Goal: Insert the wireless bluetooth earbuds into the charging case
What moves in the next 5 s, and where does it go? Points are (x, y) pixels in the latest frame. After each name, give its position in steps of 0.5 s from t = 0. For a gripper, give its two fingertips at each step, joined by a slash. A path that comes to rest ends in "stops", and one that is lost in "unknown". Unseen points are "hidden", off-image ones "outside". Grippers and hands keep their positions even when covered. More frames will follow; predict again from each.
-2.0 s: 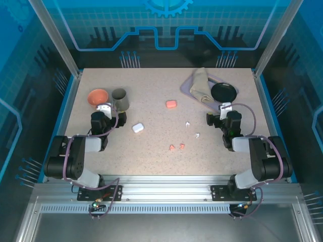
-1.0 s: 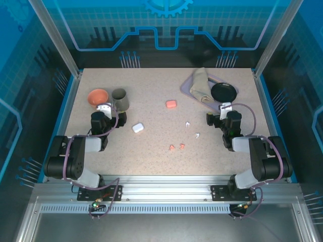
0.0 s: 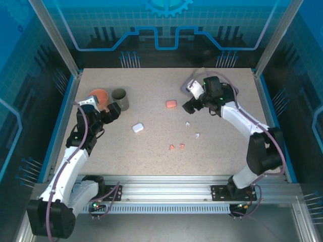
pink charging case: (171, 104) (171, 104) (171, 104) (171, 105) (171, 106) (171, 106) (170, 108) (169, 108) (169, 110) (168, 114) (169, 115)
robot's left gripper: (100, 112)/(116, 105) (101, 116)/(116, 108) (102, 116)/(117, 108) (102, 115)/(117, 107) (102, 114)/(117, 106) (102, 115)/(117, 107) (102, 114)/(117, 107) (118, 118)/(131, 112) (146, 123)/(155, 118) (162, 118)/(167, 115) (164, 117)/(167, 115)
robot's right gripper: (185, 105)/(198, 92) (180, 109)/(182, 93) (175, 110)/(175, 96) (172, 111)/(171, 100) (172, 112)/(172, 104) (172, 112)/(172, 105) (172, 111)/(171, 106) (170, 113)/(170, 107) (170, 114)/(170, 107) (168, 119)/(168, 112) (168, 120)/(168, 112)

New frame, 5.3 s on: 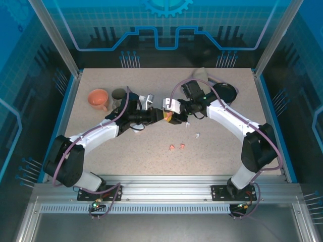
pink charging case: (169, 115) (171, 116) (172, 117) (174, 119) (175, 121) (175, 121) (174, 120) (174, 119) (166, 119) (156, 120) (150, 121)
robot's left gripper: (164, 117)/(166, 116) (165, 114)/(167, 114) (168, 115)/(169, 117) (171, 120)/(172, 123) (172, 121)/(173, 124) (172, 121)/(173, 124) (171, 119)/(172, 123) (171, 119)/(172, 123) (160, 119)/(162, 122) (149, 121)/(151, 124) (146, 124)/(148, 128)
robot's right gripper: (168, 120)/(168, 113) (171, 121)/(173, 106) (187, 124)/(194, 106) (182, 128)/(189, 109) (178, 124)/(183, 109) (177, 123)/(182, 108) (178, 119)/(182, 105) (185, 115)/(192, 100) (200, 113)/(213, 106) (189, 136)/(200, 134) (174, 145)/(183, 142)

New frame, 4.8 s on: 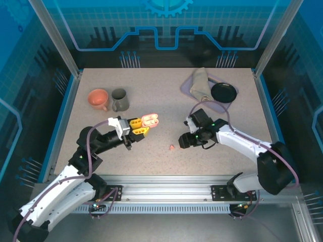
pink charging case: (150, 120) (150, 122) (150, 123) (150, 124) (150, 124) (151, 124) (153, 124) (157, 121) (162, 119) (165, 117) (167, 117)
pink earbud: (172, 147) hidden hidden hidden hidden hidden hidden hidden (183, 115) (173, 113) (165, 115)
robot's left gripper: (147, 123)/(148, 127) (146, 125)/(148, 128) (146, 125)/(148, 129) (146, 125)/(148, 129) (147, 126)/(149, 129) (148, 126)/(149, 130) (149, 126)/(151, 129) (152, 124)/(154, 128) (159, 120)/(160, 123) (162, 118)/(164, 121) (163, 119)/(165, 122)
robot's right gripper: (181, 144)/(191, 142) (170, 145)/(178, 143) (168, 146)/(174, 144) (168, 148)/(173, 147) (168, 149)/(173, 147) (169, 149)/(172, 148) (170, 147)/(173, 146) (180, 128)/(182, 126) (187, 114)/(190, 111) (171, 115)/(174, 111) (167, 115)/(169, 111)

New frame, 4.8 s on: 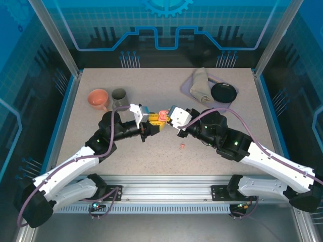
pink charging case: (166, 117) (167, 117) (168, 117) (168, 118) (168, 118) (168, 118) (167, 117) (164, 115) (158, 116) stops
pink earbud: (167, 114) (164, 116) hidden hidden hidden (165, 118) (165, 118) (161, 117) (155, 117) stops
robot's left gripper: (163, 119)/(164, 122) (164, 119)/(165, 122) (164, 119)/(165, 122) (164, 119)/(166, 123) (164, 120)/(166, 123) (165, 120)/(166, 123) (165, 119)/(166, 123) (160, 117)/(162, 120) (154, 118)/(156, 122) stops
robot's right gripper: (168, 114)/(170, 111) (165, 115)/(167, 112) (164, 116)/(166, 112) (164, 118)/(166, 114) (164, 119)/(166, 115) (164, 122)/(166, 115) (169, 117)/(178, 101) (193, 111)/(211, 99) (185, 133)/(196, 130) (182, 145)/(191, 143) (179, 145)/(187, 143)

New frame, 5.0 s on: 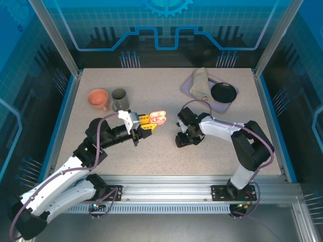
pink charging case: (158, 118) (158, 118) (159, 118) (159, 118) (159, 118) (161, 118) (163, 118) (165, 117) (168, 115) stops
pink earbud: (155, 119) (155, 119) (156, 119) (156, 119) (156, 120) (158, 120) (160, 119) (162, 118) (165, 116) stops
robot's left gripper: (154, 120)/(156, 124) (155, 120)/(156, 124) (156, 120)/(157, 124) (156, 120)/(157, 124) (156, 120)/(157, 124) (156, 120)/(158, 124) (159, 119)/(160, 123) (162, 119)/(164, 122) (166, 117)/(167, 120) stops
robot's right gripper: (179, 145)/(186, 143) (179, 146)/(185, 144) (179, 146)/(184, 145) (179, 147)/(184, 145) (180, 147)/(183, 145) (181, 145)/(184, 144) (189, 128)/(192, 127) (197, 114)/(200, 111) (184, 109)/(186, 105) (176, 112)/(177, 108) (175, 115)/(175, 111)

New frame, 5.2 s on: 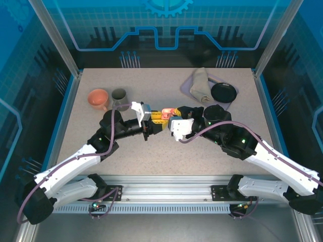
robot's right gripper: (175, 115)/(175, 111) (175, 117)/(176, 113) (174, 118)/(175, 114) (174, 119)/(175, 113) (172, 119)/(173, 111) (176, 119)/(180, 104) (191, 103)/(201, 90) (187, 104)/(194, 93) (177, 112)/(179, 102) (175, 115)/(175, 106) (175, 115)/(175, 108)

